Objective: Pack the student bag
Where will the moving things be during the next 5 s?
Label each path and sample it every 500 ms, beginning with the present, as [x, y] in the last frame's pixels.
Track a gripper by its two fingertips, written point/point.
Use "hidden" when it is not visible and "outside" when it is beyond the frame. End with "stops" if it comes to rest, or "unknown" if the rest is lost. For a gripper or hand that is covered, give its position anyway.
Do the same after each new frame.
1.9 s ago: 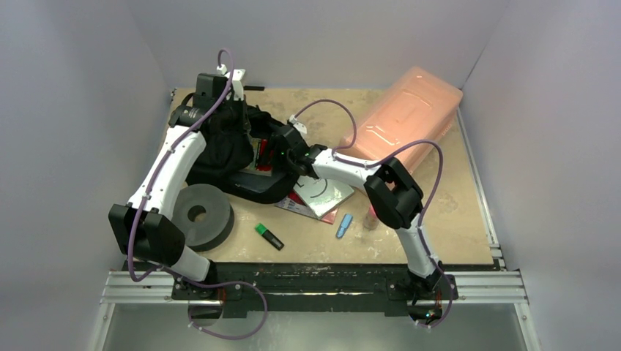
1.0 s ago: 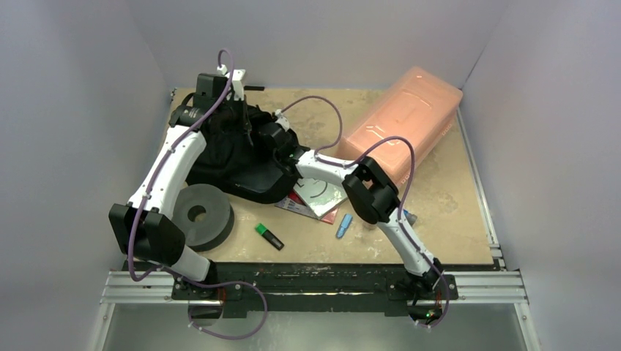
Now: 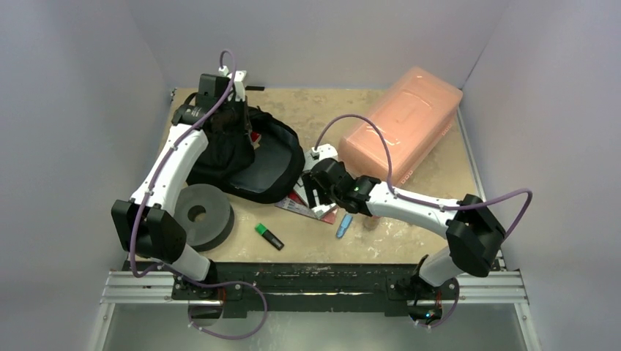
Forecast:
black backpack: [241, 155] [241, 155] [241, 155] [238, 151] [237, 148] [237, 148] [237, 148] [237, 148] [237, 148] [235, 147] [232, 146]
robot's left gripper: [252, 128]/[252, 128] [253, 129]/[253, 129] [246, 133]/[260, 132] [288, 198]/[304, 193] [304, 207]/[314, 201] [304, 205]/[312, 198] [306, 205]/[313, 198] [308, 205]/[314, 197] [311, 201]/[312, 199] [307, 197]/[308, 196] [294, 199]/[295, 198]
robot's right gripper: [309, 196]/[331, 189] [305, 211]/[324, 197] [305, 205]/[326, 193] [322, 193]/[339, 188] [325, 192]/[332, 190] [334, 189]/[339, 188] [348, 182]/[348, 182] [349, 185]/[349, 185] [347, 185]/[347, 185] [324, 184]/[340, 175] [309, 228]/[321, 205]

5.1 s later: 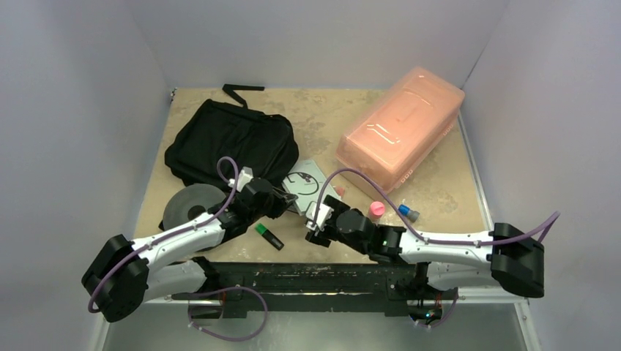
black backpack: [231, 145] [231, 145] [231, 145] [231, 145] [231, 145] [231, 145] [232, 146] [234, 152] [237, 156] stops
pale grey-green book: [310, 187] [310, 188] [310, 189] [310, 189] [310, 189] [310, 189] [306, 190] [319, 192] [316, 178] [288, 158] [263, 149]
red illustrated booklet: [311, 198] [311, 198] [311, 198] [311, 198] [311, 198] [311, 198] [310, 217] [310, 230] stops
robot's left gripper: [294, 198]/[294, 197] [292, 199]/[292, 198] [287, 196]/[296, 186] [252, 149]/[281, 148] [263, 148]/[278, 156] [265, 153]/[267, 155] [247, 137]/[247, 137] [246, 134]/[246, 134] [245, 133]/[245, 133] stops
robot's right gripper: [310, 227]/[322, 204] [313, 212]/[321, 197] [319, 205]/[320, 202] [319, 206]/[321, 203] [320, 206]/[322, 203] [320, 207]/[322, 204] [323, 210]/[326, 206] [336, 205]/[340, 202] [332, 158]/[336, 158] [301, 143]/[304, 145] [280, 139]/[282, 142]

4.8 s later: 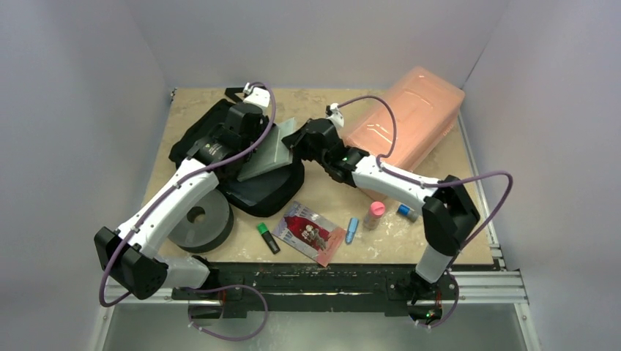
black backpack: [239, 157] [238, 155] [238, 155] [238, 156] [238, 157] [241, 157] [245, 158] [248, 158] stops
pale grey-green book: [267, 151] [257, 145] [251, 147] [245, 151] [240, 155] [243, 155] [246, 155] [249, 155] [252, 156] [254, 157] hidden
robot's left gripper: [243, 133]/[243, 133] [242, 132]/[242, 132] [240, 132]/[240, 132] [242, 132]/[242, 132] [244, 132]/[244, 132] [235, 128]/[235, 128] [241, 130]/[241, 130] [242, 130]/[242, 130] [248, 134]/[248, 134] [251, 156]/[277, 154] [284, 249]/[302, 242]
robot's right gripper: [284, 139]/[287, 141] [273, 135]/[275, 138] [259, 150]/[268, 155] [248, 158]/[250, 158] [240, 150]/[242, 150] [264, 145]/[266, 147] [254, 147]/[259, 151] [255, 158]/[273, 160] [283, 185]/[304, 181] [305, 225]/[324, 212] [309, 228]/[326, 218]

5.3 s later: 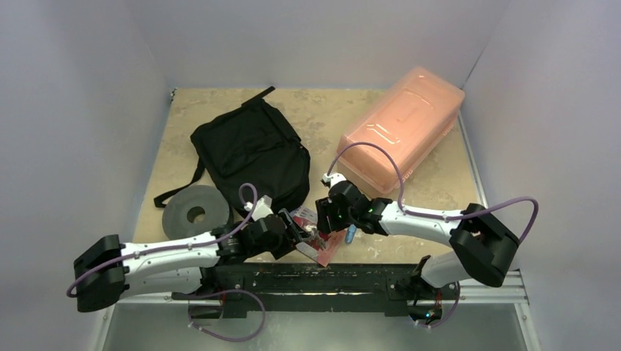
red illustrated booklet: [310, 234] [310, 233] [311, 231] [311, 232] [310, 233] [310, 232] [310, 230] [310, 227] [310, 225] [305, 225] [289, 212]
robot's left gripper: [297, 246]/[309, 236] [299, 251]/[311, 238] [301, 249]/[312, 233] [300, 231]/[309, 220] [287, 243]/[300, 226] [299, 258]/[312, 242] [309, 262]/[320, 245] [313, 262]/[322, 250] [316, 245]/[318, 241] [312, 244]/[312, 244] [304, 226]/[304, 226]
robot's right gripper: [317, 227]/[330, 222] [318, 229]/[328, 225] [314, 228]/[322, 225] [307, 232]/[314, 229] [311, 236]/[323, 232] [315, 236]/[326, 232] [312, 235]/[322, 232] [311, 235]/[321, 233] [310, 234]/[319, 231] [315, 233]/[327, 229] [314, 210]/[332, 196]

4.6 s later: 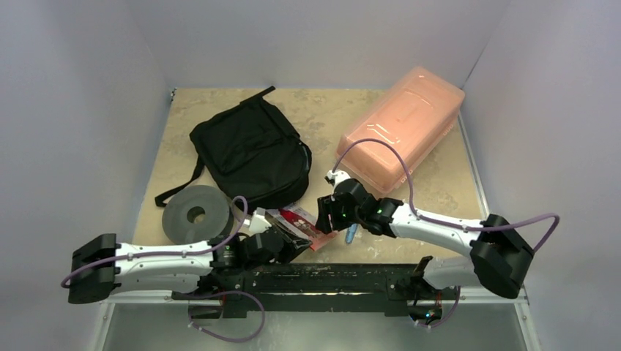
red illustrated booklet: [303, 225] [284, 207] [289, 180] [300, 177] [313, 171] [343, 170] [355, 169] [344, 177] [311, 189] [283, 183] [270, 163]
robot's left gripper: [310, 241]/[310, 241] [300, 215]/[300, 215] [301, 195]/[301, 195] [304, 193]/[304, 193] [290, 188]/[306, 171] [264, 165]/[292, 179] [269, 184]/[287, 198] [272, 184]/[273, 185] [255, 142]/[255, 142] [264, 136]/[264, 136] [255, 132]/[255, 132]
robot's right gripper: [316, 226]/[330, 221] [316, 208]/[332, 188] [305, 211]/[317, 184] [302, 197]/[309, 184] [324, 181]/[324, 181] [354, 180]/[354, 180] [367, 179]/[367, 179] [364, 182]/[364, 182] [318, 205]/[318, 205] [295, 181]/[295, 181] [272, 159]/[272, 159]

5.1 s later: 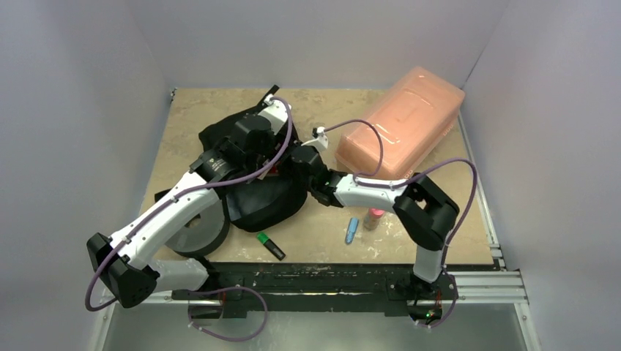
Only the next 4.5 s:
robot's left gripper: [254, 132]/[254, 132] [254, 131]/[254, 131] [252, 134]/[252, 134] [252, 135]/[252, 135] [253, 152]/[253, 152] [253, 164]/[253, 164] [253, 165]/[253, 165] [253, 166]/[253, 166] [253, 166]/[253, 166] [244, 163]/[256, 167]
robot's right gripper: [270, 154]/[270, 154] [254, 141]/[256, 143] [254, 160]/[274, 159] [278, 183]/[290, 165] [295, 165]/[302, 144] [303, 165]/[298, 145] [296, 160]/[290, 145] [292, 154]/[289, 147] [291, 152]/[288, 146] [299, 165]/[299, 165]

